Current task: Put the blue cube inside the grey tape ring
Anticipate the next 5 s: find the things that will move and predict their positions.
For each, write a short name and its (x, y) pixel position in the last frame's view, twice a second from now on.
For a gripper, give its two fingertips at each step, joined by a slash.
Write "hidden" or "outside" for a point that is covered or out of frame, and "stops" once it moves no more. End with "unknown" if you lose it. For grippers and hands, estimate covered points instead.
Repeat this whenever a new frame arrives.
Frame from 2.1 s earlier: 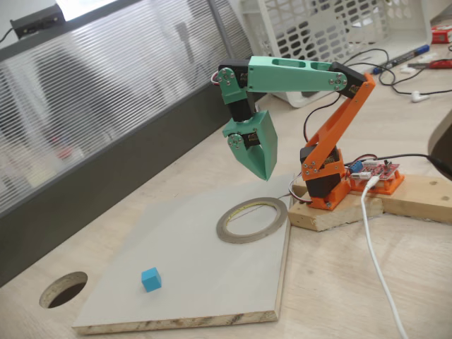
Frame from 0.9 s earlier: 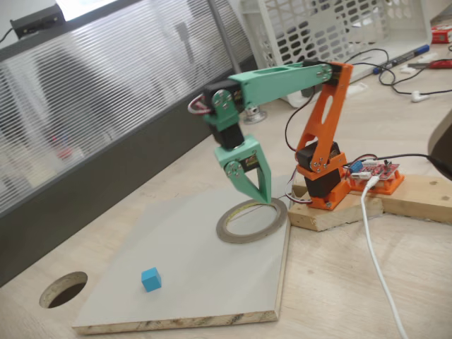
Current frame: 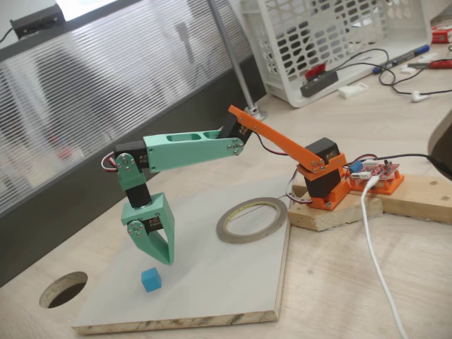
blue cube: (151, 280) (151, 280) (151, 280) (151, 280) (151, 280) (151, 280) (151, 280) (151, 280) (151, 280) (152, 260) (155, 247)
gripper: (176, 278)/(176, 278) (175, 277)/(175, 277) (175, 277)/(175, 277) (168, 266)/(181, 225) (165, 263)/(181, 219) (169, 268)/(184, 222) (160, 291)/(177, 243) (157, 292)/(175, 245) (164, 306)/(173, 278) (164, 307)/(165, 304) (146, 287)/(147, 284)

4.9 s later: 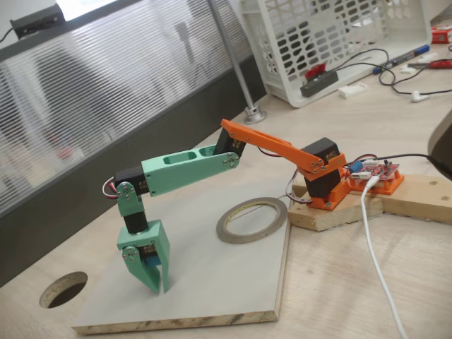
blue cube: (152, 260) (167, 196) (235, 182) (239, 185) (243, 187) (244, 191) (247, 202) stops
gripper: (160, 302)/(161, 299) (181, 240)/(182, 238) (250, 219)/(251, 217) (256, 220)/(258, 219) (257, 220)/(258, 218) (259, 221)/(260, 219) (264, 220)/(279, 201) (276, 214)/(299, 178) (260, 180)/(284, 147) (262, 181)/(282, 153) (261, 182)/(263, 180)

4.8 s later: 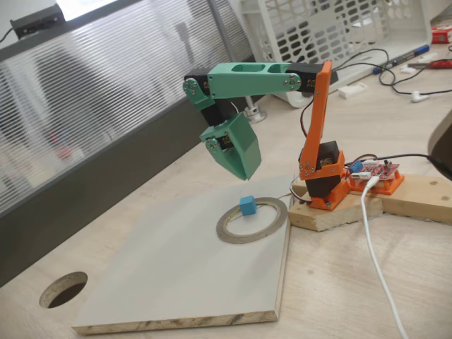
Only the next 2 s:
gripper: (262, 183)/(262, 182) (266, 177)/(268, 175) (270, 184)/(272, 182) stops

